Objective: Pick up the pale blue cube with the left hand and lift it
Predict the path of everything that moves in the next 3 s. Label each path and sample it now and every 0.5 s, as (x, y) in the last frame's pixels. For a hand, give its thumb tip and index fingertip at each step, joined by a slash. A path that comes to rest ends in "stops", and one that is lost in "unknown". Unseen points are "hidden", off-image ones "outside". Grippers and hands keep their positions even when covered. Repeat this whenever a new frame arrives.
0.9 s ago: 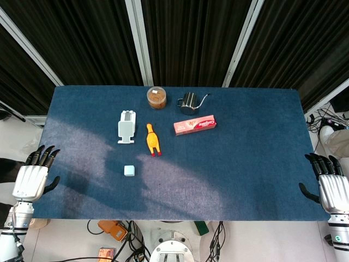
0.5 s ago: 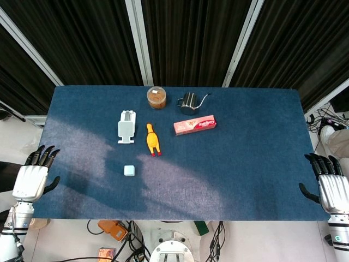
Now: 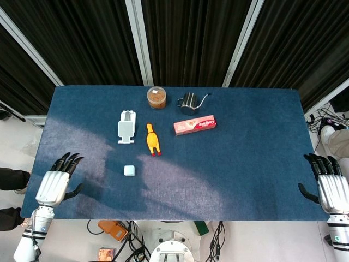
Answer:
pale blue cube: (129, 171) (129, 171) (129, 171) (129, 171) (128, 174) (123, 166) (116, 152)
left robot hand: (81, 185)/(83, 157) (116, 187)/(120, 161) (124, 183)/(128, 162) (125, 181)/(130, 163) (126, 181)/(128, 168) (121, 173)/(122, 160) (114, 160)/(115, 144)

